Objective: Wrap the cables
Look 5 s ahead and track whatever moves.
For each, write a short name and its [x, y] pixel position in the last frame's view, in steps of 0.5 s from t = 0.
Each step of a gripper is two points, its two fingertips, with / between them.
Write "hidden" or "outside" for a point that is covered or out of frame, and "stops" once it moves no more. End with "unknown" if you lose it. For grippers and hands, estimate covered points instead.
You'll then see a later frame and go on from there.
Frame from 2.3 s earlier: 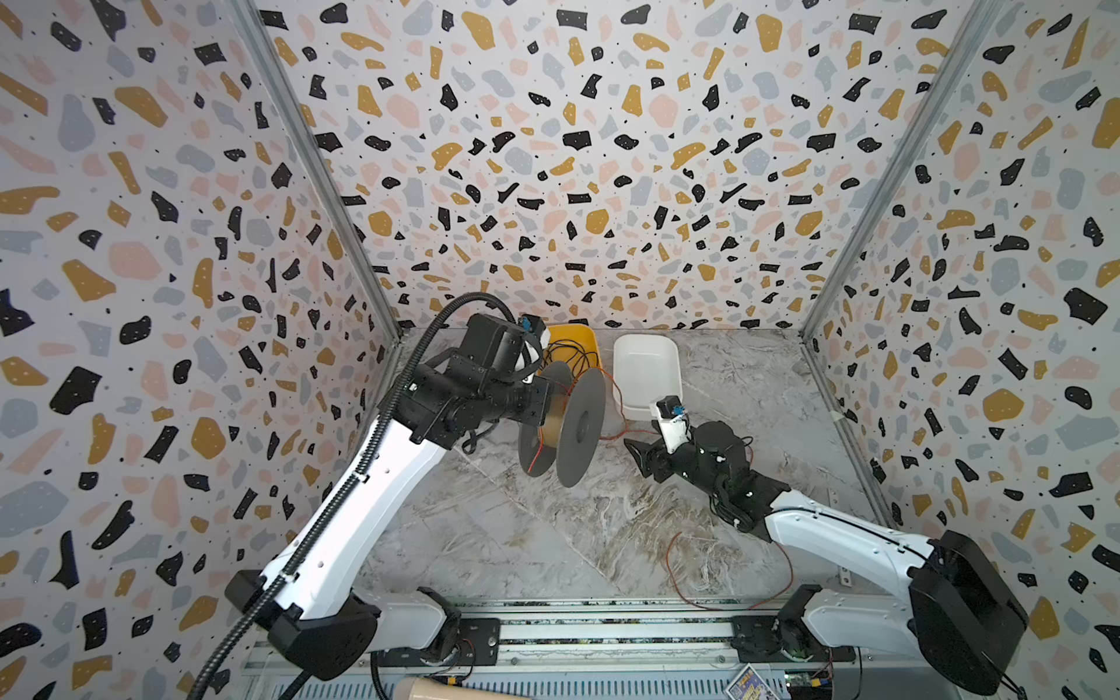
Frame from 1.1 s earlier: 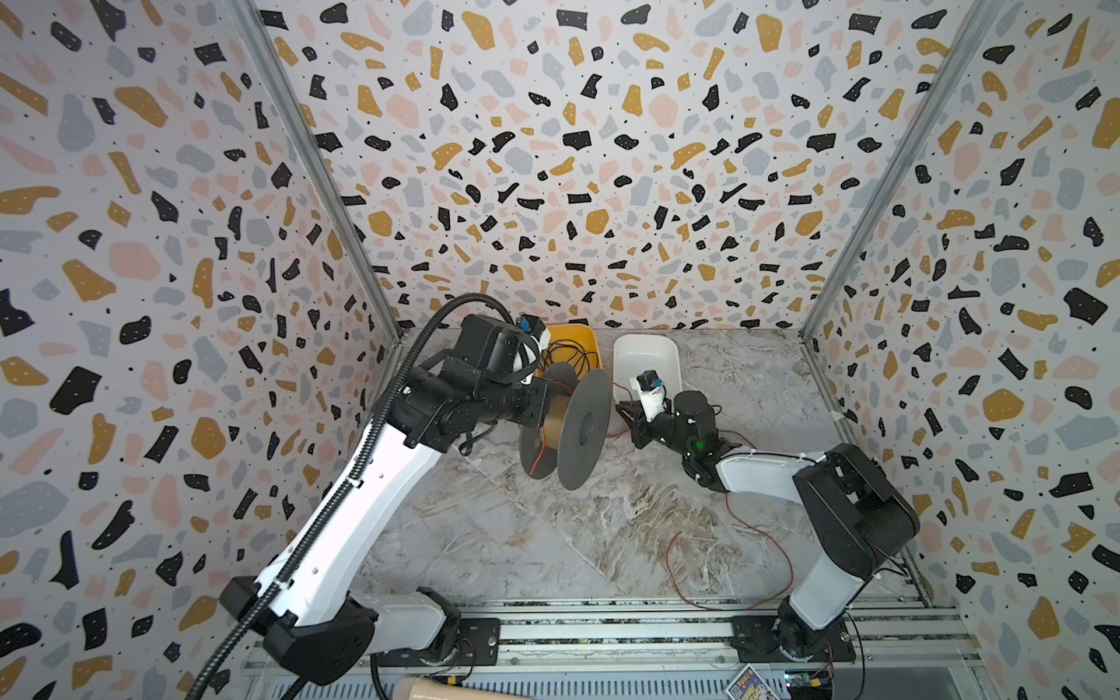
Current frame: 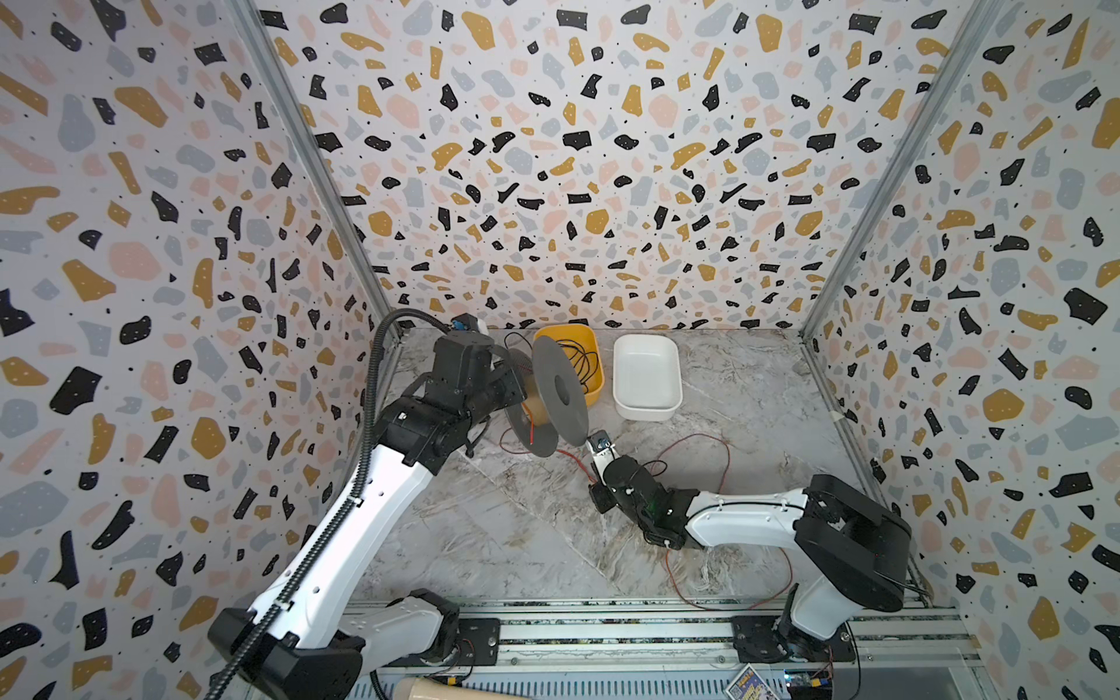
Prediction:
grey cable spool: [544, 395] [536, 393] [537, 394] [544, 394] [531, 390] [533, 376] [531, 372] [531, 374] [511, 358] [470, 345] [427, 332]
thin red cable: [669, 501] [664, 502] [659, 504] [654, 506] [650, 507] [644, 502] [640, 501] [639, 500] [642, 496] [666, 484] [692, 472]
robot's left gripper: [516, 370]/[517, 370] [506, 366]/[506, 366] [500, 373]/[501, 373] [510, 374]/[510, 374] [506, 364]/[506, 364] [508, 347]/[509, 347] [505, 343]/[505, 343] [508, 347]/[508, 347] [487, 333]/[487, 333] [415, 306]/[415, 306] [382, 299]/[383, 299]
robot's right gripper: [588, 464]/[589, 464] [570, 461]/[571, 461] [578, 444]/[578, 444] [565, 432]/[567, 430] [561, 446]/[590, 424] [590, 462]/[615, 448] [591, 472]/[611, 474] [586, 455]/[600, 467] [607, 455]/[607, 456] [743, 431]/[743, 431] [828, 446]/[828, 447]

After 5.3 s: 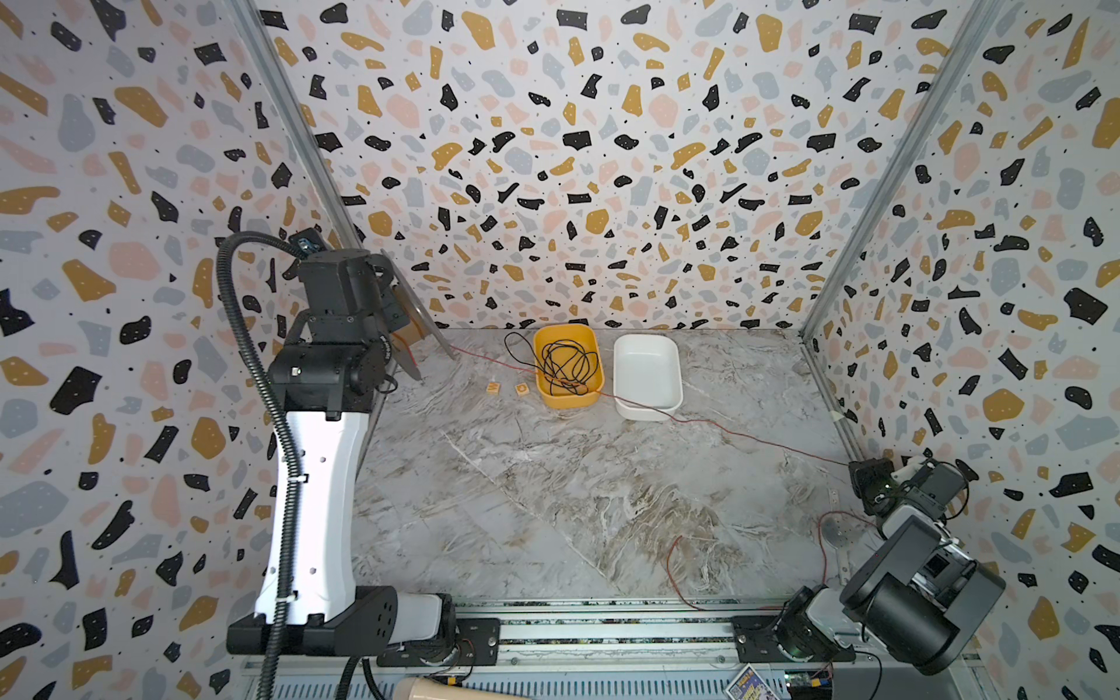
grey cable spool: [399, 324] [424, 332] [449, 340] [474, 352] [493, 373] [498, 372] [497, 359] [522, 372] [536, 396] [539, 415] [541, 423]
thin red cable: [709, 464] [707, 469] [705, 474] [704, 480] [707, 487] [706, 488] [710, 487] [705, 492] [702, 496] stops
robot's left gripper: [360, 296]/[361, 296] [364, 301]/[365, 300] [405, 308]/[405, 308] [441, 334]/[441, 334] [458, 351]/[459, 350] [465, 352]/[465, 351] [461, 340]/[461, 340] [493, 349]/[493, 349] [506, 369]/[507, 369] [523, 385]/[524, 385] [532, 392]/[533, 392]
robot's right gripper: [857, 463]/[858, 463] [856, 450]/[862, 471] [766, 405]/[792, 422] [652, 424]/[678, 410] [578, 438]/[599, 410] [580, 427]/[589, 415] [583, 450]/[584, 450] [551, 459]/[551, 459] [574, 399]/[574, 399] [577, 364]/[581, 362] [592, 351]/[598, 348]

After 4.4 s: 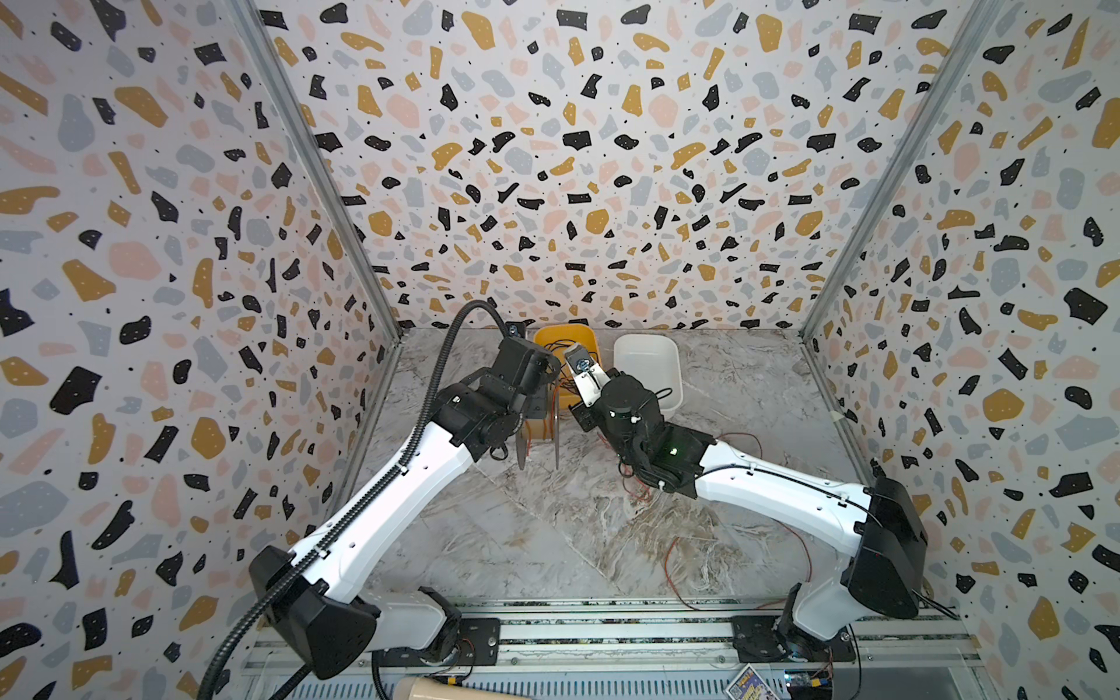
grey cable spool: [539, 413] [539, 425] [547, 414] [555, 403] [562, 392] [552, 379] [502, 349] [509, 350] stops
thin red cable: [695, 497] [697, 492] [693, 496] [690, 501] [687, 504] [685, 500] [682, 482] [694, 473] [683, 481] [678, 490] [678, 499]
robot's left gripper: [522, 383]/[523, 383] [530, 389]/[531, 389] [540, 385]/[541, 385] [544, 358]/[544, 358] [551, 349]/[552, 349] [550, 343]/[550, 343] [461, 313]/[461, 312] [477, 326]/[478, 326] stops
robot's right gripper: [578, 369]/[581, 368] [589, 351]/[594, 348] [598, 368]/[602, 365] [606, 424]/[616, 418] [619, 438]/[639, 424] [611, 441]/[620, 437] [678, 435]/[679, 435] [765, 441]/[766, 442] [746, 445]/[767, 456] [667, 440]/[690, 431] [595, 443]/[613, 419]

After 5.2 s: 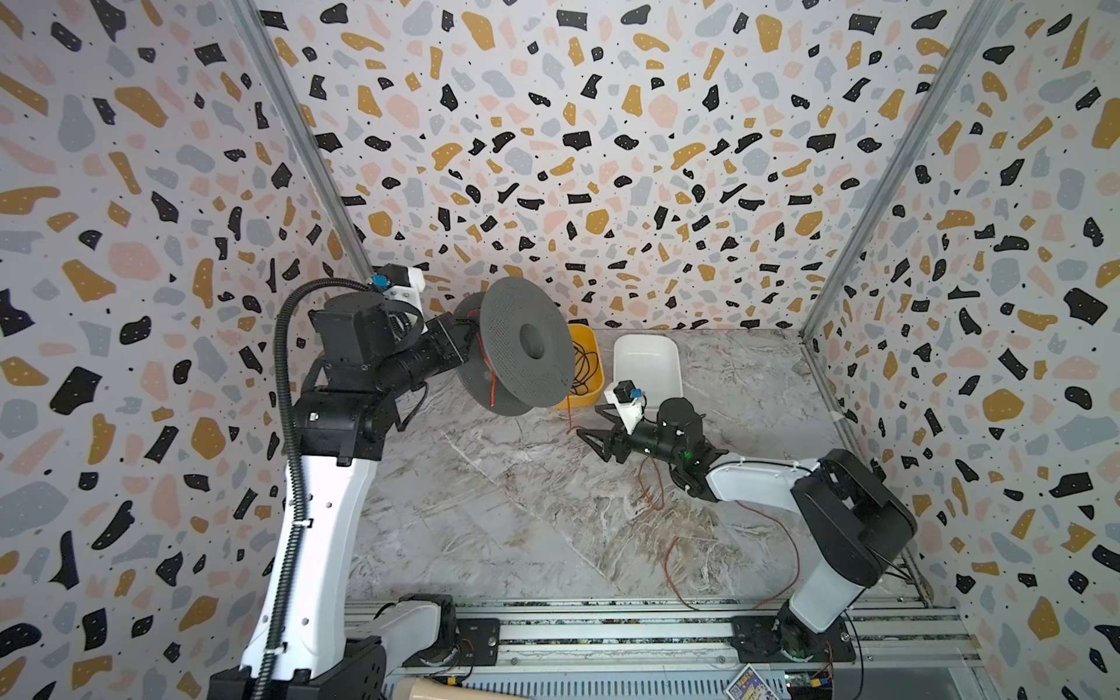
grey cable spool: [513, 346] [513, 346] [496, 356] [510, 380] [524, 400] [532, 415] [535, 430] [542, 426] [561, 407] [565, 395] [545, 372]
robot's left gripper: [477, 322]/[477, 322] [477, 323]/[478, 323] [457, 334]/[457, 333] [479, 357]/[479, 357] [505, 374]/[505, 374] [519, 382]/[519, 382] [529, 394]/[530, 394] [535, 386]/[535, 386] [550, 365]/[551, 365] [553, 353]/[553, 353] [517, 333]/[518, 333]
robot's right gripper: [578, 431]/[594, 409] [556, 431]/[561, 424] [545, 453]/[546, 453] [526, 459]/[527, 458] [550, 422]/[551, 422] [576, 389]/[579, 388] [579, 370]/[583, 368] [587, 410]/[600, 403] [610, 427]/[634, 412] [613, 463]/[633, 451] [619, 442]/[620, 442]

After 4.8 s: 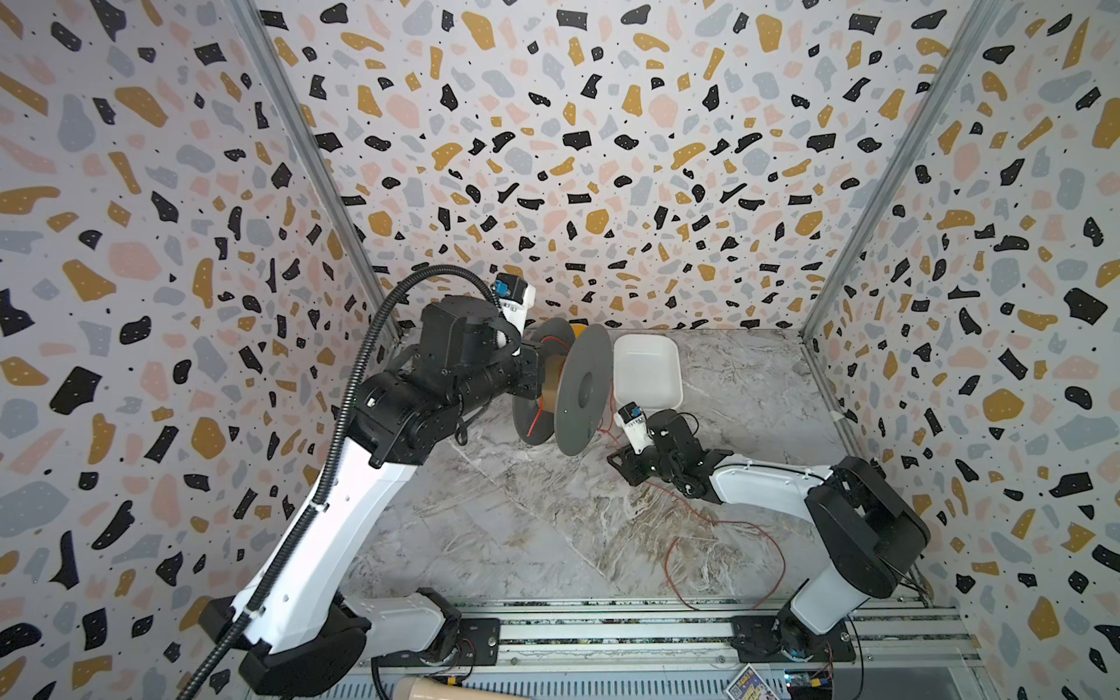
grey cable spool: [563, 385] [517, 354] [495, 341] [492, 341] [494, 340] [506, 344] [515, 347] [516, 348] [514, 349] [518, 357] [526, 383]
thin red cable: [683, 513] [691, 470] [700, 447] [707, 444] [707, 447] [687, 470] [675, 492] [675, 499] [673, 503] [668, 510] [667, 518]
robot's left gripper: [546, 344]/[546, 344] [478, 317]/[479, 317] [459, 316]/[459, 316] [457, 317]/[457, 316] [456, 312]/[456, 312] [469, 319]/[469, 319] [480, 322]/[480, 322] [481, 324]/[481, 324] [481, 324]/[481, 324] [482, 335]/[482, 334] [504, 357]/[505, 357]
robot's right gripper: [606, 456]/[615, 451] [681, 413]/[681, 413] [800, 394]/[800, 394] [817, 408]/[818, 408] [810, 408]/[819, 414] [768, 400]/[797, 416] [667, 410]/[697, 405] [601, 447]/[622, 431] [594, 445]/[599, 442] [575, 466]/[575, 466] [551, 470]/[552, 469]

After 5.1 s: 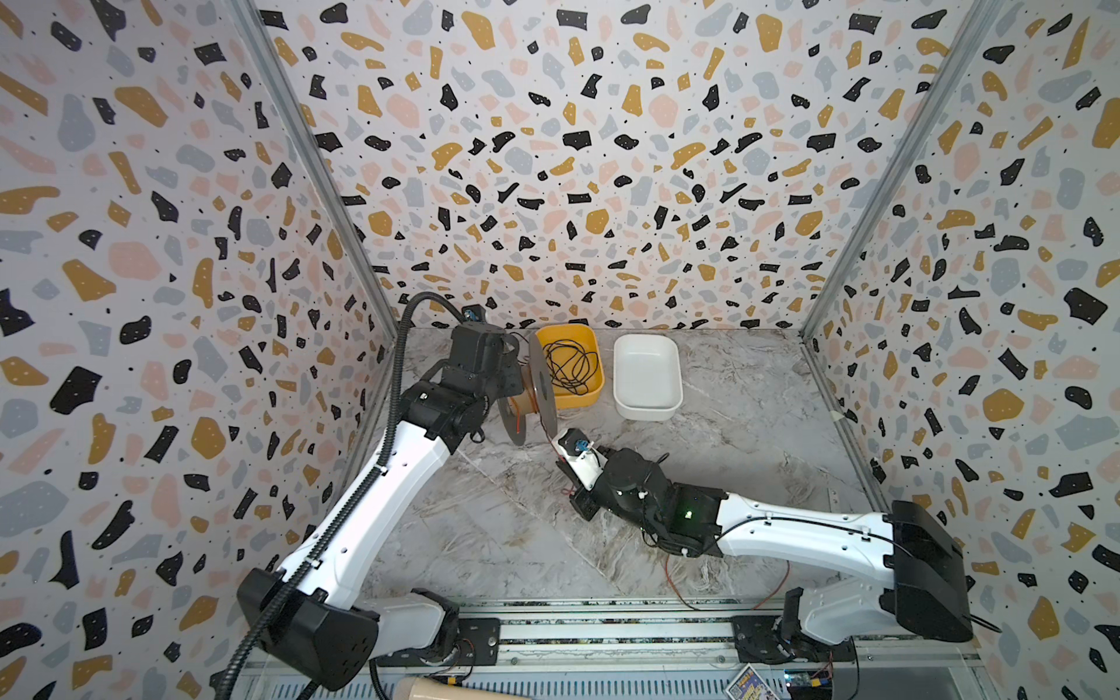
grey cable spool: [527, 389] [537, 408] [544, 422] [553, 425] [558, 414] [552, 390] [554, 381] [547, 376] [536, 365] [521, 363] [502, 385]
thin red cable: [667, 520] [672, 520] [683, 513] [686, 508] [684, 505] [680, 500] [677, 499] [672, 501] [662, 504] [649, 513] [632, 532]
robot's left gripper: [501, 362]/[502, 362] [522, 376]/[522, 376] [540, 387]/[540, 387] [551, 387]/[551, 387] [558, 371]/[559, 371] [538, 346]/[538, 346] [540, 342]/[540, 342] [531, 334]/[531, 334] [525, 330]/[525, 330] [499, 324]/[500, 324] [479, 358]/[480, 358]
robot's right gripper: [557, 460]/[557, 459] [570, 413]/[571, 413] [598, 370]/[601, 369] [616, 366]/[623, 363] [611, 428]/[627, 420] [628, 443]/[653, 425] [651, 473]/[677, 458] [641, 482]/[664, 465] [630, 457]/[640, 451] [594, 473]/[595, 472] [557, 478]/[557, 478]

